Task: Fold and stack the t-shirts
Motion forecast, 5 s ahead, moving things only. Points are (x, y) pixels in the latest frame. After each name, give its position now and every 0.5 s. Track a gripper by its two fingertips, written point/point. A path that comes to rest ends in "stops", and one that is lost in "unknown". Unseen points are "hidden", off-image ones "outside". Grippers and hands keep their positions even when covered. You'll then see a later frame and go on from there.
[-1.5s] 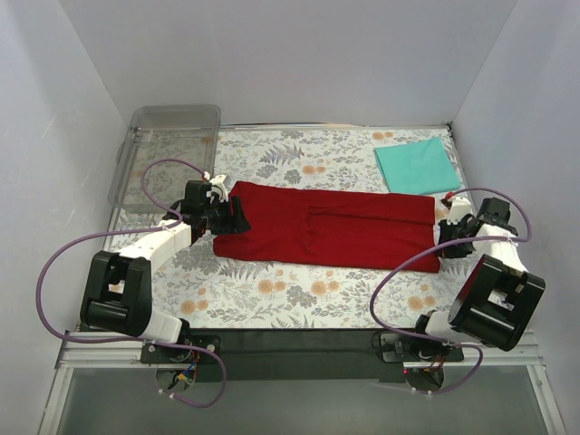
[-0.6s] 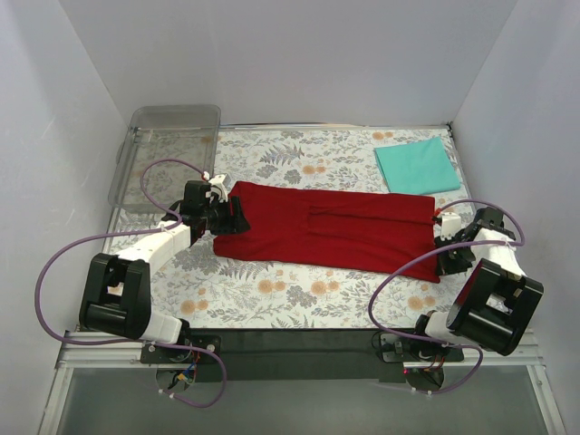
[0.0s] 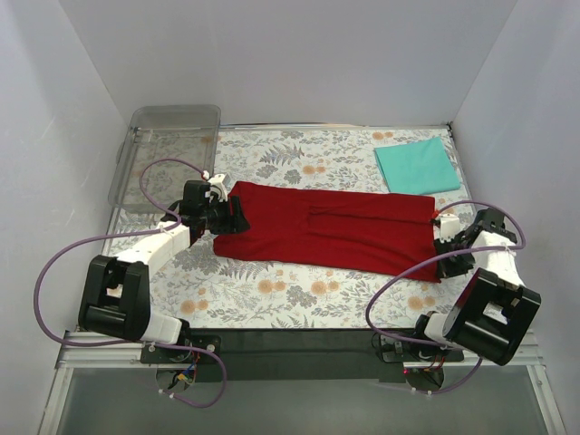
robot's left gripper: (244, 230)/(253, 222) (247, 228)/(255, 220) (238, 239)/(244, 227) (240, 230)/(247, 220) (248, 215)/(254, 209) (252, 214)/(255, 211) (252, 217)/(254, 214) (253, 203)/(253, 203) (243, 202)/(256, 191) (218, 200)/(234, 180) (221, 232)/(231, 208)
robot's right gripper: (438, 275)/(438, 275) (438, 268)/(449, 266) (429, 248)/(439, 246) (425, 245)/(435, 243) (424, 245)/(434, 243) (424, 244)/(434, 243) (425, 243)/(435, 242) (425, 243)/(435, 242) (424, 242)/(435, 240) (378, 185)/(385, 173) (288, 183)/(295, 172)

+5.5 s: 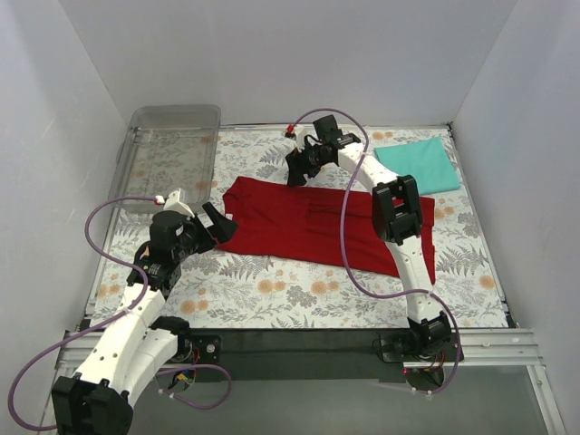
red t-shirt: (327, 227) (327, 227) (328, 226) (345, 204) (346, 205) (346, 205) (346, 206) (337, 212) (319, 224) stops
robot's left gripper: (224, 238)/(233, 213) (224, 238)/(233, 214) (224, 239)/(233, 214) (229, 246)/(237, 221) (257, 243)/(260, 221) (309, 236)/(312, 218) (315, 223)/(315, 220) (296, 233)/(296, 233) (270, 252)/(282, 227) (279, 260)/(289, 238) (334, 300)/(354, 293)
robot's right gripper: (288, 183)/(296, 174) (285, 195)/(290, 188) (292, 191)/(292, 191) (320, 161)/(320, 161) (327, 156)/(344, 150) (396, 206)/(416, 197) (408, 211)/(427, 203) (408, 210)/(427, 202) (402, 222)/(418, 211) (402, 244)/(416, 234) (404, 238)/(419, 230)

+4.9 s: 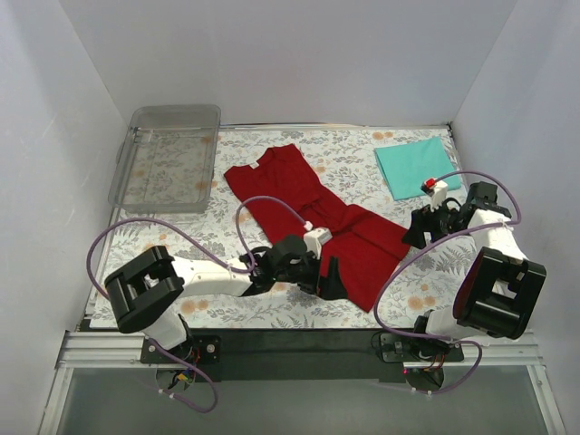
red t-shirt: (319, 224) (319, 224) (319, 225) (320, 231) (321, 239) (324, 246) (324, 246) (324, 246) (324, 246) (324, 244) (330, 237)
robot's left gripper: (332, 297)/(351, 286) (330, 304)/(342, 322) (349, 301)/(351, 313) (350, 308)/(350, 308) (331, 337)/(331, 337) (332, 304)/(342, 327) (282, 233)/(301, 221) (263, 239)/(278, 221) stops
robot's right gripper: (404, 238)/(418, 229) (407, 236)/(422, 228) (408, 236)/(423, 228) (409, 236)/(424, 229) (409, 239)/(423, 231) (400, 240)/(411, 229) (333, 173)/(343, 167) (307, 168)/(319, 168) (303, 172)/(310, 172) (310, 172)/(310, 172) (339, 160)/(339, 160)

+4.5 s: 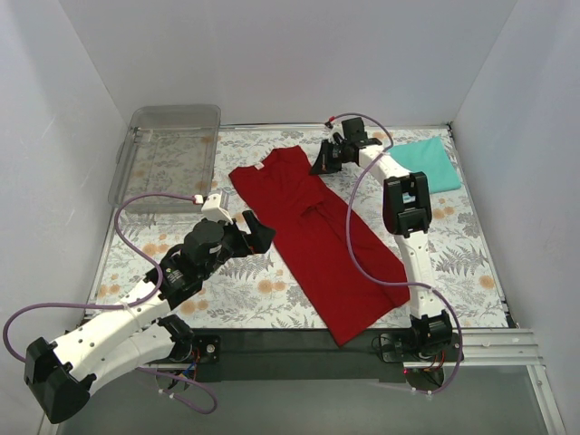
red t-shirt: (324, 244) (330, 237) (335, 230) (339, 225) (339, 225) (339, 225) (339, 225) (338, 223) (338, 222) (337, 221) (334, 210)
robot's left gripper: (258, 239)/(272, 220) (262, 238)/(277, 219) (282, 251)/(300, 246) (314, 297)/(324, 318) (323, 322)/(332, 341) (326, 313)/(335, 325) (332, 315)/(332, 316) (332, 315)/(332, 315) (331, 315)/(331, 315) (333, 316)/(333, 316) (332, 293)/(332, 293)
robot's right gripper: (311, 171)/(311, 171) (340, 160)/(340, 160) (341, 153)/(355, 157) (379, 205)/(390, 184) (394, 279)/(392, 256) (393, 288)/(389, 267) (395, 291)/(391, 271) (395, 299)/(391, 280) (395, 301)/(391, 286) (390, 291)/(390, 289) (391, 260)/(391, 259)

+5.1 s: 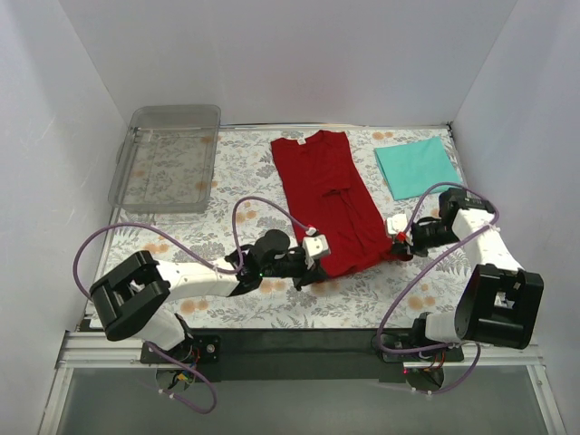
red t-shirt: (333, 208) (332, 203) (331, 198) (330, 194) (329, 191) stops
robot's left gripper: (330, 284)/(330, 284) (325, 243)/(325, 243) (314, 219)/(314, 219) (307, 213)/(307, 213) (308, 207)/(308, 207) (305, 195)/(305, 195) (306, 193)/(306, 193) (293, 178)/(304, 175) (285, 210)/(294, 201) (291, 245)/(298, 231) (301, 241)/(304, 235)
robot's right gripper: (390, 251)/(390, 250) (376, 209)/(376, 209) (357, 192)/(357, 192) (355, 188)/(355, 188) (352, 184)/(352, 184) (350, 178)/(350, 178) (349, 174)/(349, 174) (350, 165)/(362, 154) (373, 206)/(382, 199) (379, 223)/(387, 222) (379, 219)/(382, 219)

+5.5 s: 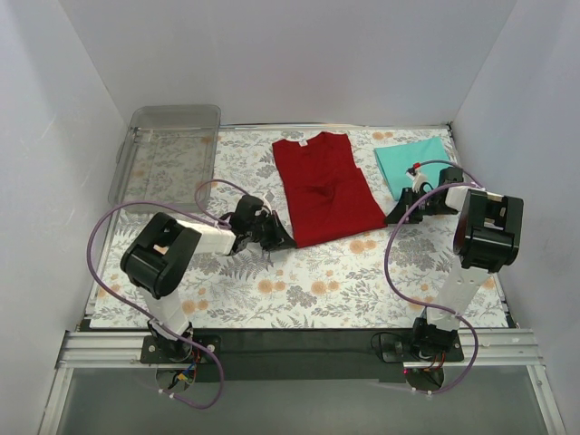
red t-shirt: (327, 191) (327, 191) (327, 191) (327, 191) (326, 191) (329, 208) (333, 225) stops
robot's left gripper: (299, 241)/(299, 241) (293, 239)/(303, 234) (295, 256)/(303, 264) (301, 255)/(308, 263) (306, 252)/(309, 256) (309, 263)/(309, 263) (307, 283)/(319, 290) (330, 237)/(334, 232) (343, 240)/(346, 236) (335, 228)/(338, 223) (323, 219)/(333, 212)
robot's right gripper: (385, 221)/(385, 221) (393, 220)/(408, 202) (380, 232)/(379, 206) (378, 236)/(375, 218) (377, 230)/(375, 223) (380, 241)/(380, 241) (386, 270)/(384, 249) (362, 240)/(362, 239) (362, 248)/(362, 248) (363, 250)/(364, 250) (368, 239)/(370, 236)

